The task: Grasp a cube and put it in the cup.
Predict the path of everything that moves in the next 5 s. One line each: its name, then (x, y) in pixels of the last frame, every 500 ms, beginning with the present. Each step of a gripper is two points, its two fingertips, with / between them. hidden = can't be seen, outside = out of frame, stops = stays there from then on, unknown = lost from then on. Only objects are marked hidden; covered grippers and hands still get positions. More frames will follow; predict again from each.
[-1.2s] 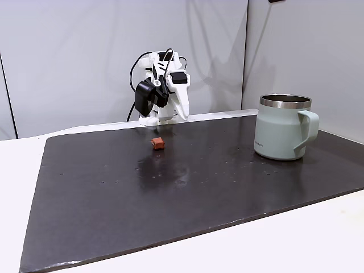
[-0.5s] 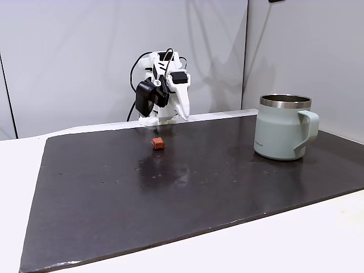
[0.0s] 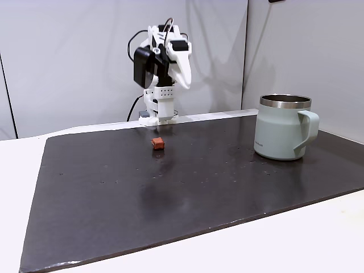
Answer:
small red cube: (158, 143) (158, 143) (158, 143) (158, 143) (158, 143) (158, 143) (158, 143) (158, 143) (158, 143) (159, 139) (165, 117)
gripper: (188, 90)/(188, 90) (169, 67)/(169, 67) (148, 91)/(148, 91) (153, 113)/(153, 113) (153, 120)/(155, 121) (150, 124)/(156, 128) (150, 138)/(156, 145) (150, 147)/(157, 154) (153, 150)/(160, 157) (154, 150)/(157, 153) (161, 125)/(165, 127)

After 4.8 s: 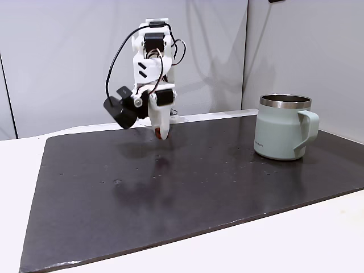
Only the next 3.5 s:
small red cube: (162, 133) (169, 93) (182, 78) (211, 71) (245, 73) (269, 76) (276, 77) hidden
gripper: (157, 140)/(161, 143) (165, 101)/(169, 101) (174, 82)/(179, 80) (208, 78)/(213, 75) (241, 81)/(247, 78) (270, 83)/(277, 80) (273, 83)/(288, 75) (270, 84)/(289, 74)

